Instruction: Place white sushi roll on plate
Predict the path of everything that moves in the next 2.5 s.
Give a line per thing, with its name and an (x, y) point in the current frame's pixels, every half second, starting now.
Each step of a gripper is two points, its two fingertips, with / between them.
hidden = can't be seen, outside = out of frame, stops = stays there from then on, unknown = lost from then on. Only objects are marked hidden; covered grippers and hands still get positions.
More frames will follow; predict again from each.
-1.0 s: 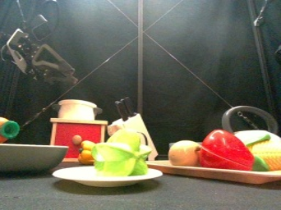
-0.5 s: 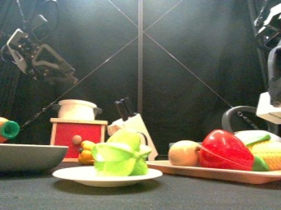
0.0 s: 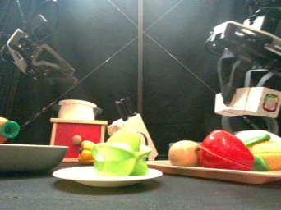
white sushi roll: (249, 103) (214, 107) (195, 122) (190, 137) (187, 145) (184, 153)
right gripper: (227, 104)/(249, 101) (198, 107)/(216, 104) (182, 122)/(195, 119) (179, 136)/(190, 132) (177, 144)/(188, 140) (175, 151)/(187, 147)

